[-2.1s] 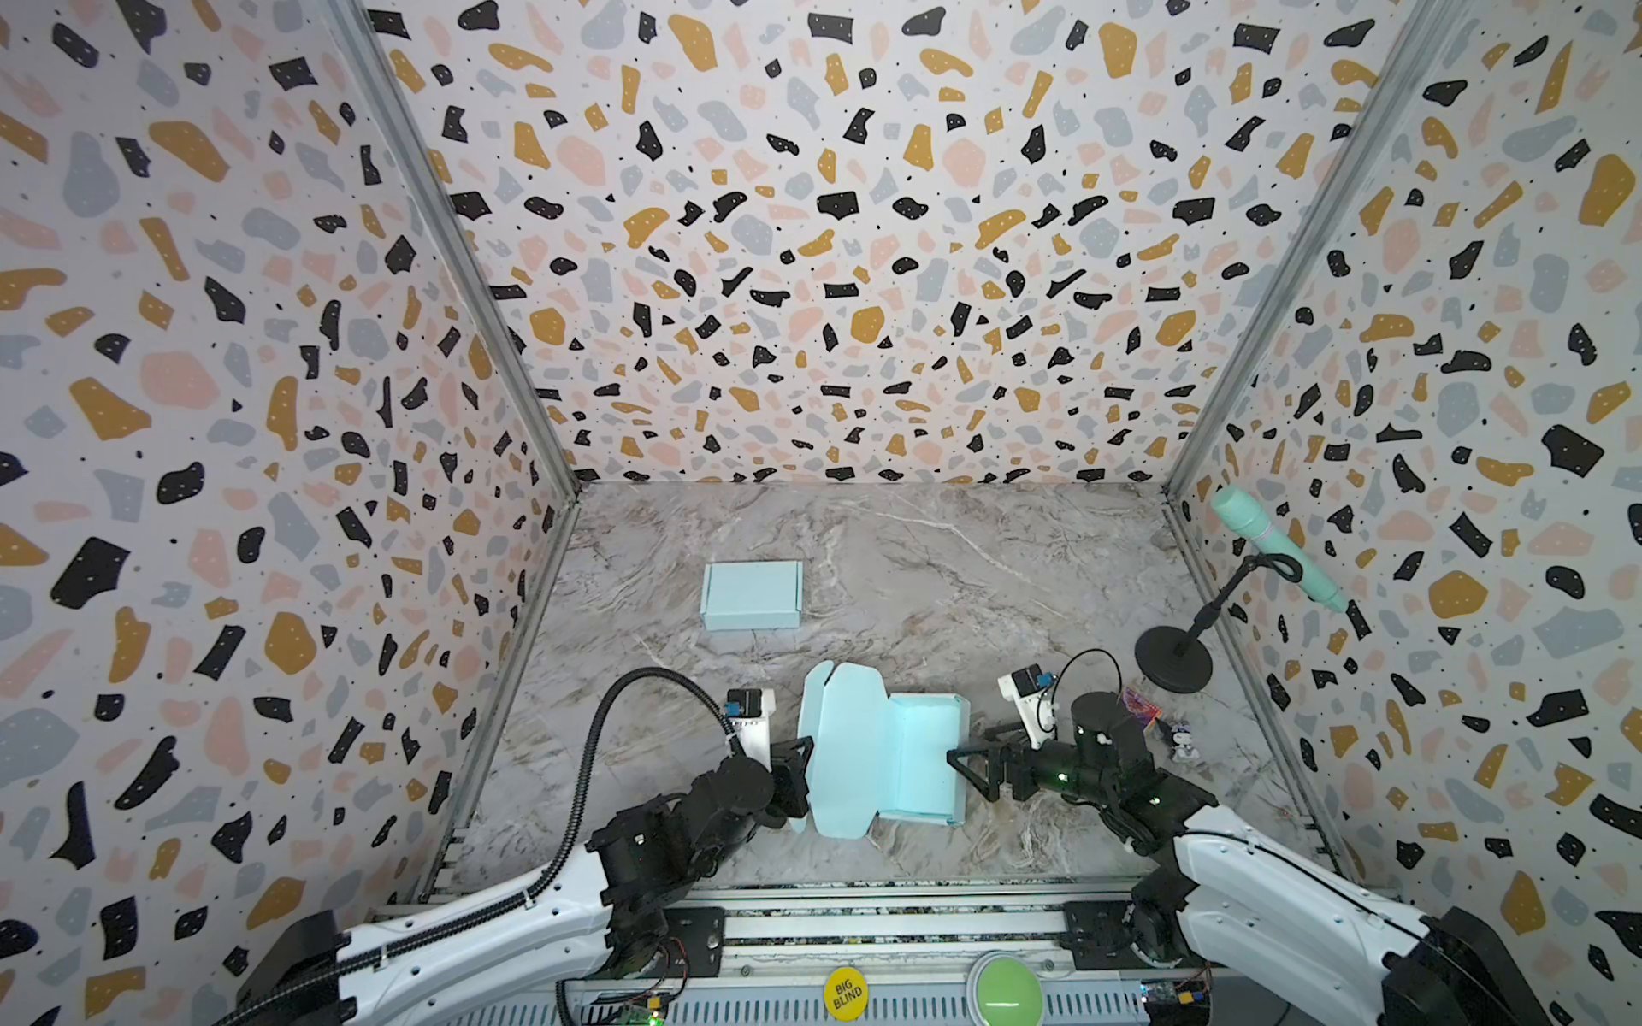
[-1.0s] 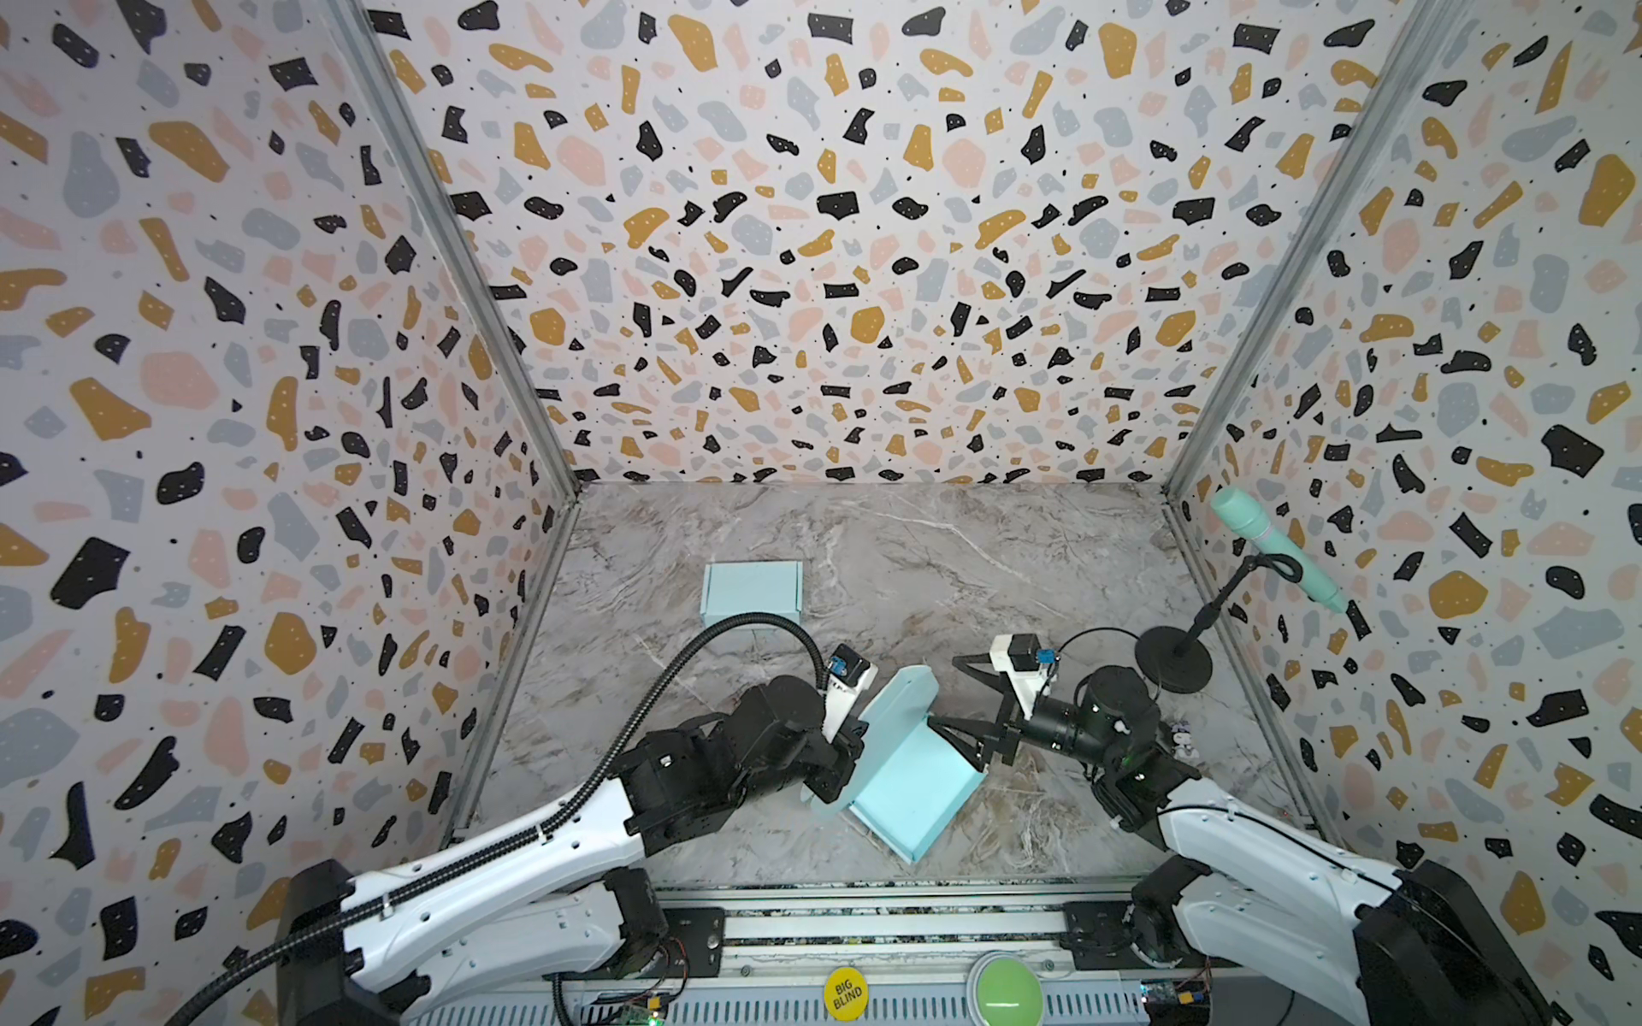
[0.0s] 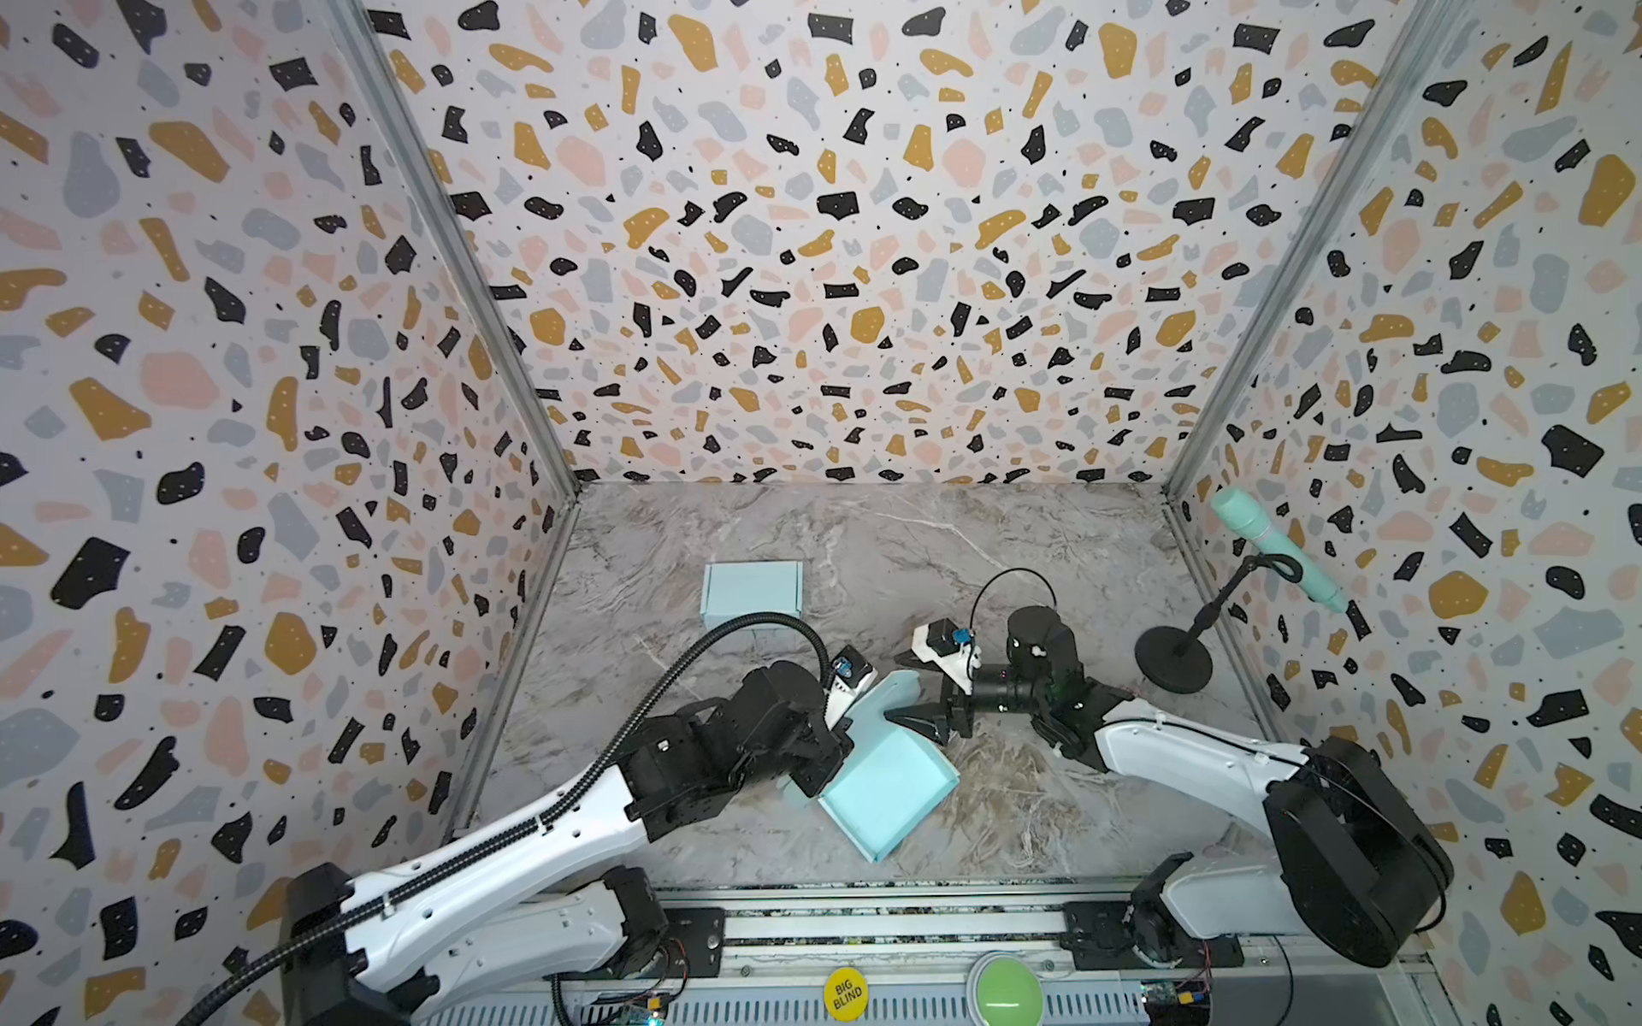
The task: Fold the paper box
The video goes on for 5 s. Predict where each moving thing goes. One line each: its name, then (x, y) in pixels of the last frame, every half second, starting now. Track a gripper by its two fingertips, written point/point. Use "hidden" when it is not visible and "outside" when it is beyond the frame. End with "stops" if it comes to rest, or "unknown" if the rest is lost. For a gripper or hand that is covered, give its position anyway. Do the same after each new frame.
light blue paper box: (880, 769) (871, 768) (861, 767) (857, 762) (854, 757) (861, 745) (867, 733) (873, 721) (875, 708) (877, 695) (888, 688)
robot's left gripper: (847, 721)/(848, 722) (842, 720)/(844, 721) (835, 719)/(836, 721) (832, 718)/(833, 719) (814, 688)/(841, 709) (793, 686)/(832, 698) (795, 699)/(822, 706) (799, 709)/(809, 712) (805, 704)/(805, 705) (821, 677)/(822, 677) (836, 671)/(837, 671)
robot's right gripper: (887, 711)/(897, 660) (892, 694)/(897, 670) (891, 693)/(893, 683) (889, 701)/(890, 693) (893, 688)/(893, 688) (910, 678)/(911, 678) (921, 669)/(921, 668) (922, 666)/(922, 665) (925, 665)/(925, 664) (933, 653)/(933, 653) (939, 646)/(939, 646)

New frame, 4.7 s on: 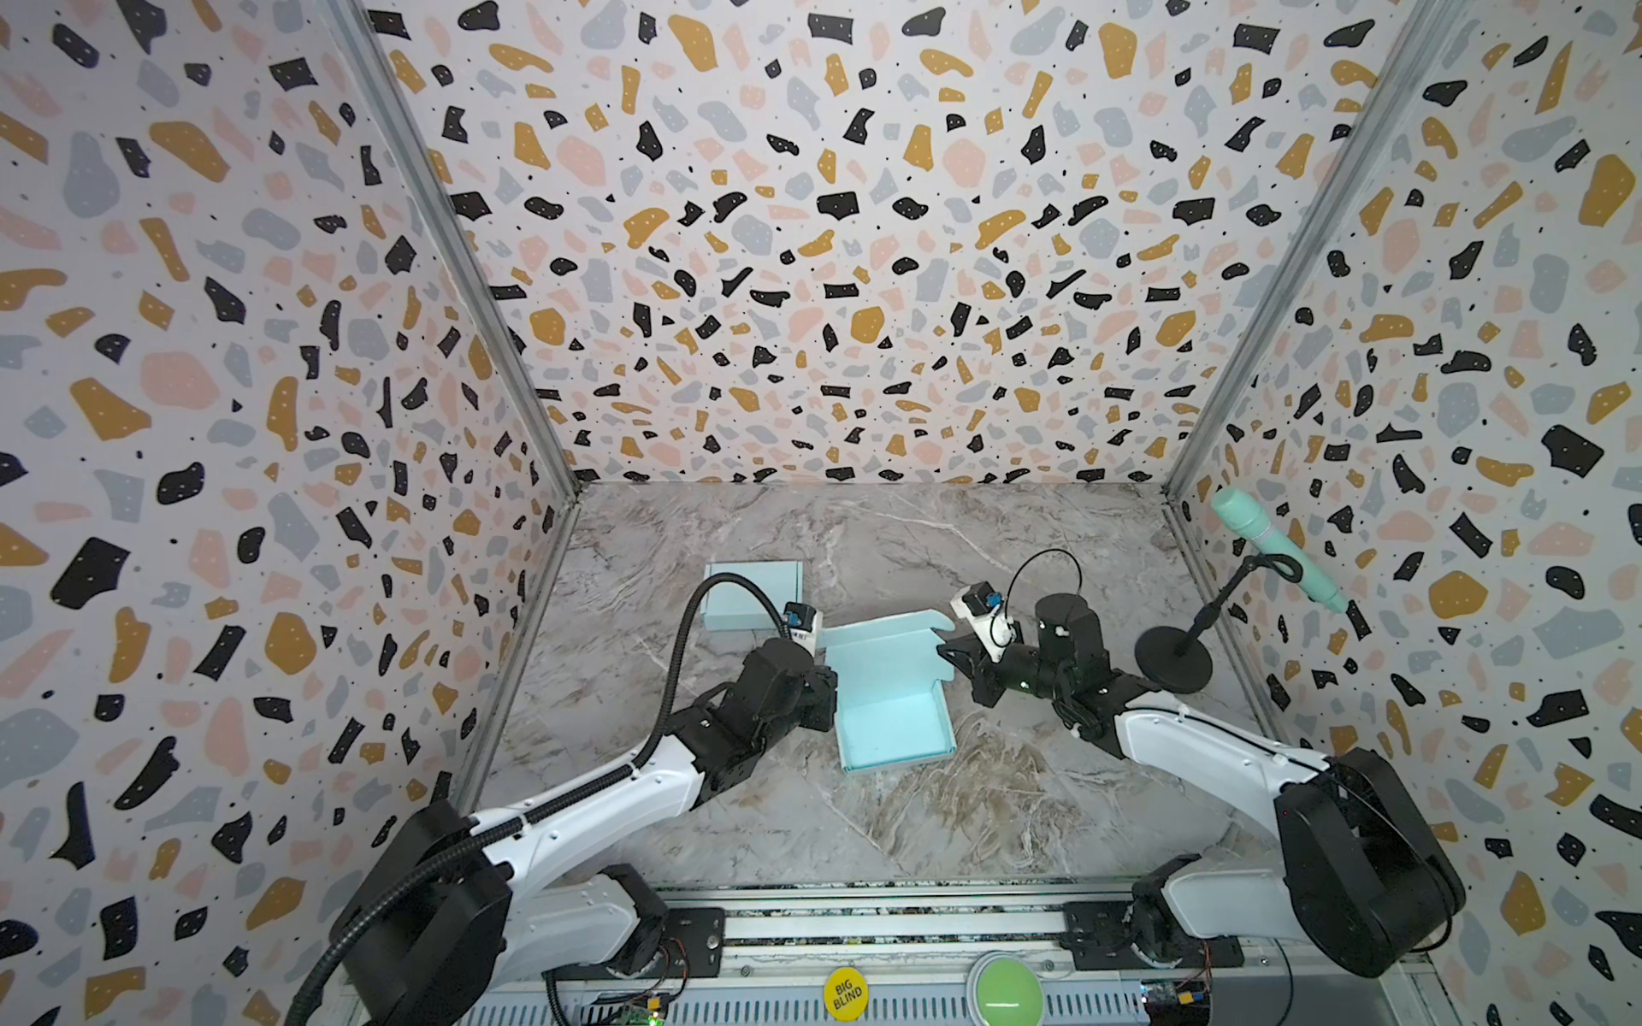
light blue paper box: (888, 690) (888, 687) (890, 682) (888, 695) (883, 718) (890, 734) (896, 738) (901, 743) (908, 748) (917, 757) (923, 757)
robot's left gripper: (830, 673)/(831, 673) (835, 669)/(835, 669) (839, 667)/(839, 667) (833, 684)/(834, 684) (833, 706)/(834, 707) (837, 722)/(838, 722) (841, 744)/(843, 745) (846, 752)/(848, 753) (853, 760)/(855, 761) (861, 760)/(863, 761) (869, 760)/(871, 761)
robot's right gripper: (938, 648)/(939, 648) (933, 650)/(934, 649) (927, 649)/(931, 644) (919, 661)/(924, 657) (920, 690)/(926, 686) (922, 702)/(928, 698) (928, 723)/(933, 719) (935, 741)/(941, 735) (932, 769)/(967, 733) (965, 773)/(999, 727) (961, 751)/(1006, 725)

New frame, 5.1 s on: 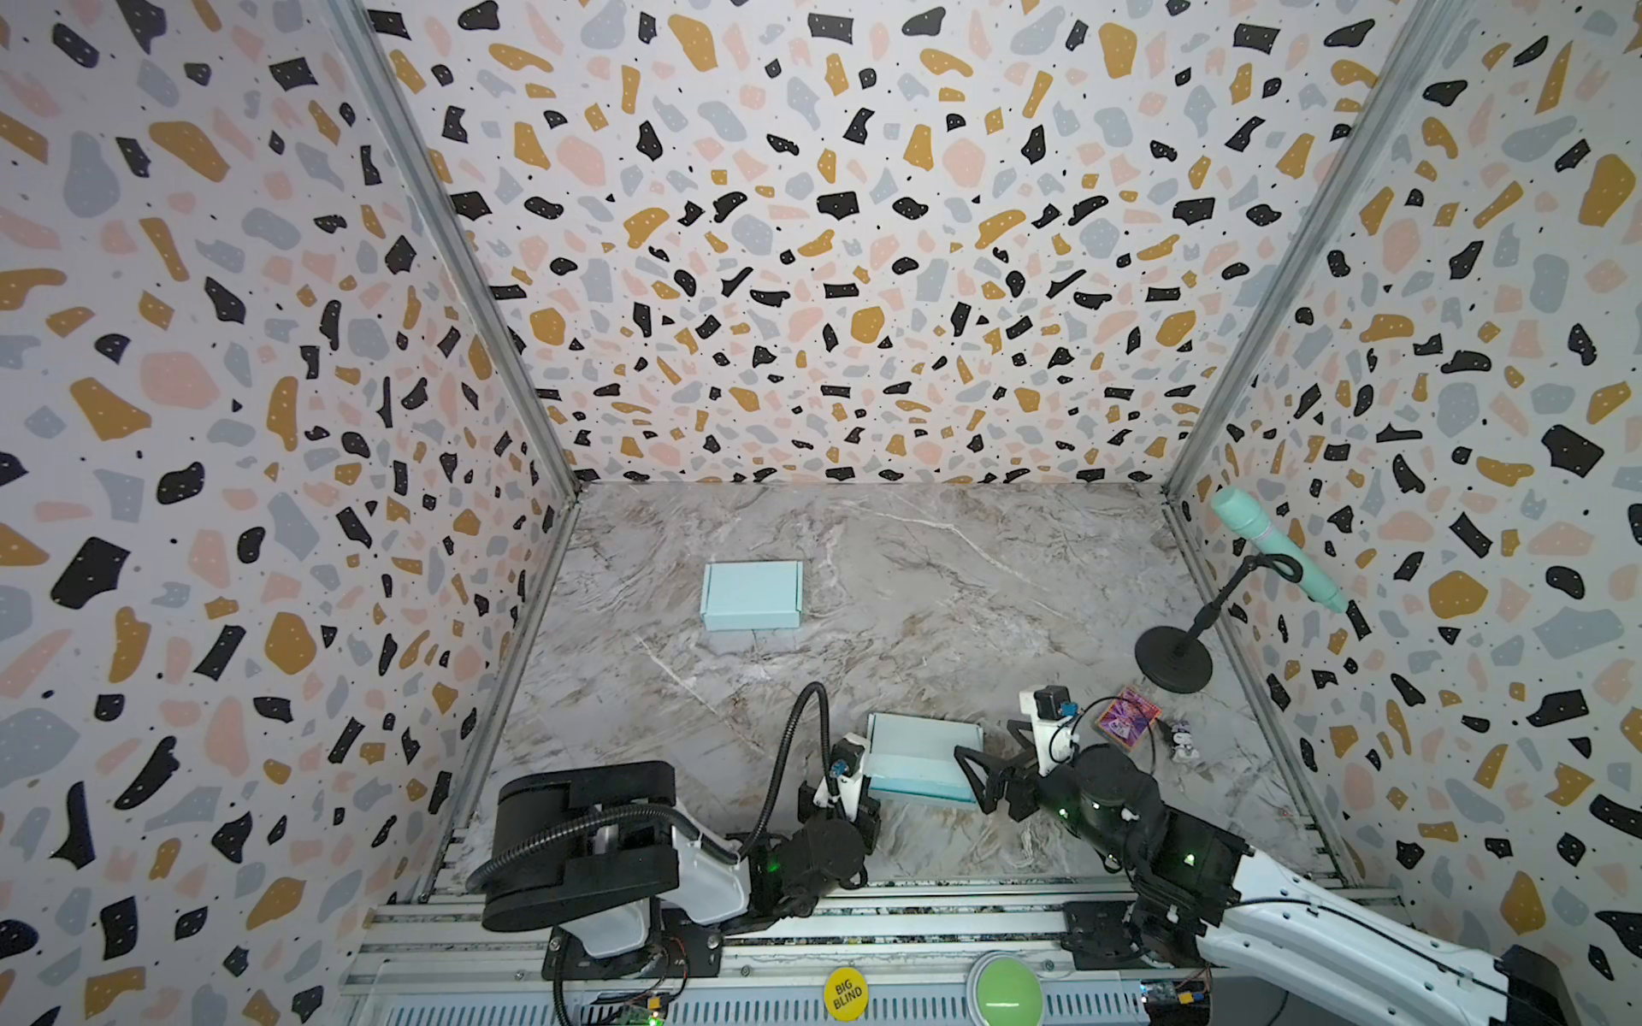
robot's left gripper: (868, 762)/(873, 764) (856, 768)/(914, 809) (846, 741)/(907, 779) (844, 717)/(902, 732) (859, 744)/(906, 758) (856, 755)/(896, 766) (857, 759)/(890, 768) (858, 763)/(882, 769) (839, 751)/(861, 755) (825, 747)/(847, 750) (815, 753)/(841, 759)
robot's right gripper: (957, 749)/(1006, 728) (961, 753)/(1009, 741) (956, 757)/(1003, 747) (954, 760)/(1000, 750) (954, 762)/(998, 752) (950, 770)/(988, 760) (952, 771)/(984, 762) (948, 767)/(975, 760) (921, 747)/(946, 739) (919, 738)/(955, 726) (931, 757)/(966, 742)

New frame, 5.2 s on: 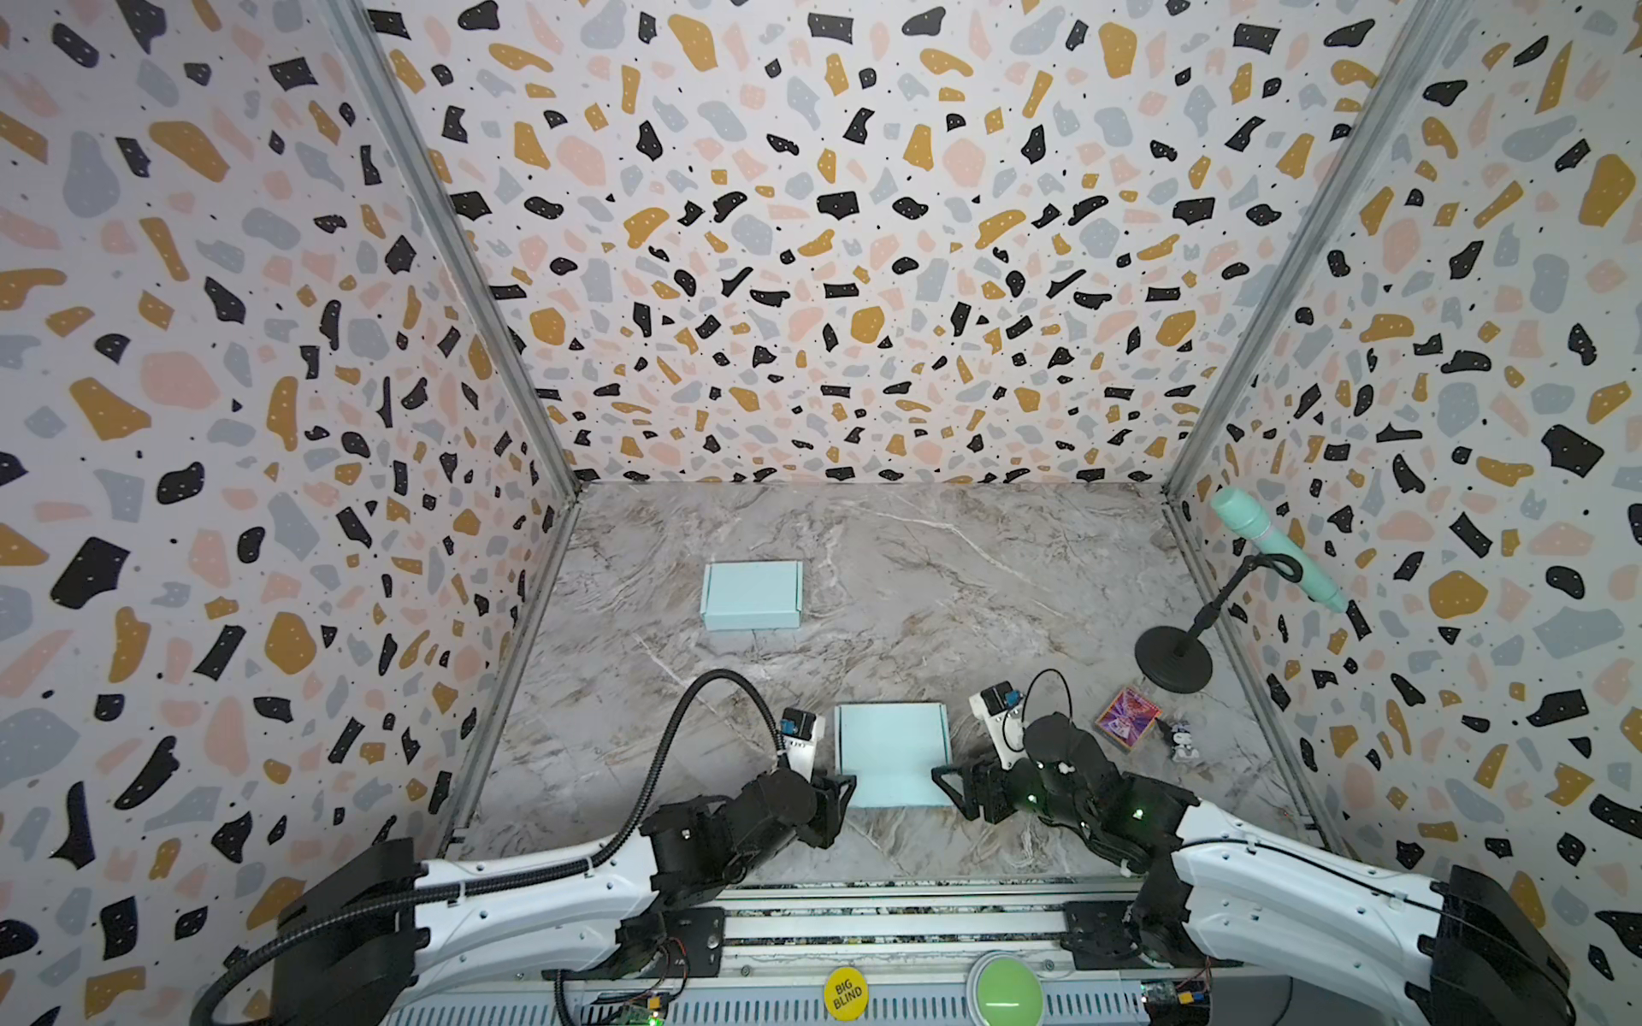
robot's right gripper: (930, 774)/(964, 759) (923, 789)/(956, 776) (921, 798)/(954, 785) (914, 801)/(946, 788) (913, 801)/(945, 789) (915, 802)/(945, 791) (918, 800)/(944, 791) (920, 800)/(944, 792) (921, 797)/(947, 787) (938, 762)/(982, 752) (929, 735)/(972, 725)

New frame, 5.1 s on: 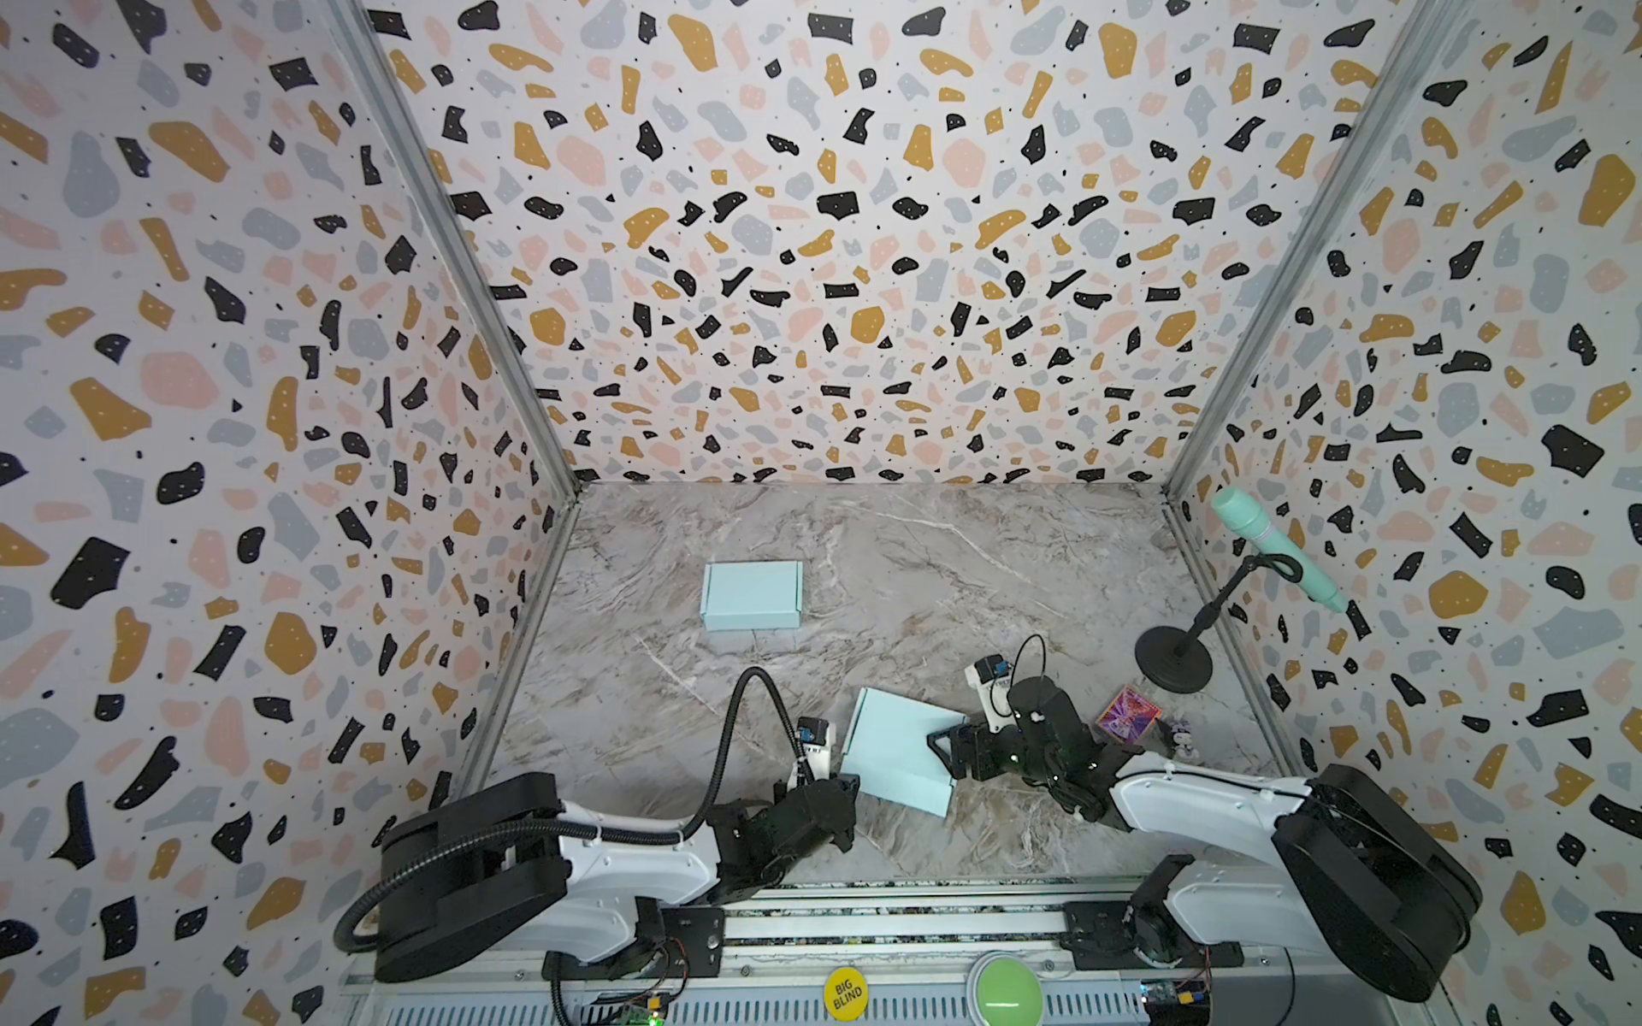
robot's left gripper: (836, 777)/(857, 780) (837, 770)/(858, 774) (840, 760)/(862, 764) (822, 779)/(843, 783) (905, 794)/(910, 796) (913, 804)/(914, 804) (915, 798)/(916, 798) (912, 798)/(913, 798) (905, 798)/(907, 799) (864, 795)/(875, 799) (828, 766)/(840, 769)
robot's right gripper: (928, 737)/(968, 727) (928, 731)/(960, 723) (932, 727)/(963, 720) (931, 730)/(969, 719) (932, 700)/(970, 691) (921, 714)/(949, 704) (918, 723)/(942, 713) (916, 735)/(940, 724) (915, 738)/(941, 727) (920, 750)/(951, 739) (908, 708)/(941, 695)

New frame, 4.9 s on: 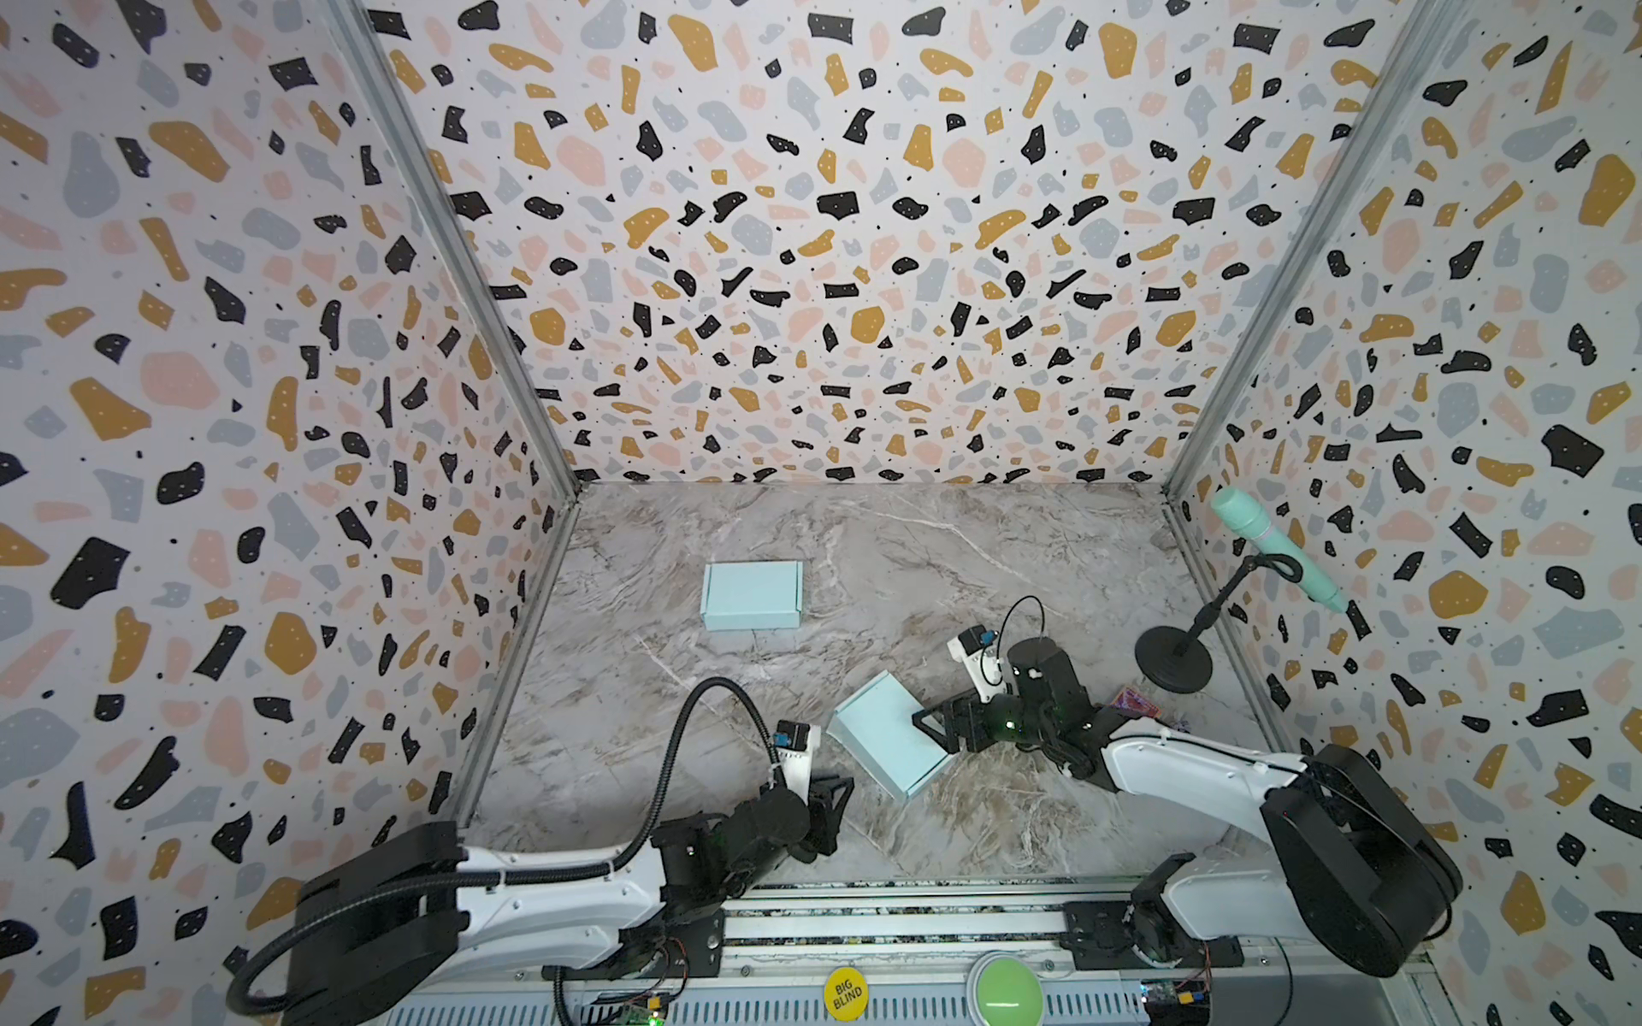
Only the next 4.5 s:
robot's left gripper: (838, 778)/(851, 781) (808, 752)/(810, 752) (817, 745)/(818, 745) (818, 739)/(819, 739) (823, 741)/(824, 741) (822, 743)/(825, 743) (809, 726)/(825, 728) (829, 685)/(851, 687) (827, 711)/(850, 715) (835, 753)/(858, 758)
robot's right gripper: (914, 716)/(946, 703) (892, 701)/(923, 690) (879, 703)/(907, 692) (860, 700)/(883, 688) (853, 700)/(875, 688) (846, 703)/(873, 687) (889, 677)/(924, 656) (915, 793)/(947, 779) (901, 776)/(931, 766) (899, 724)/(930, 715)

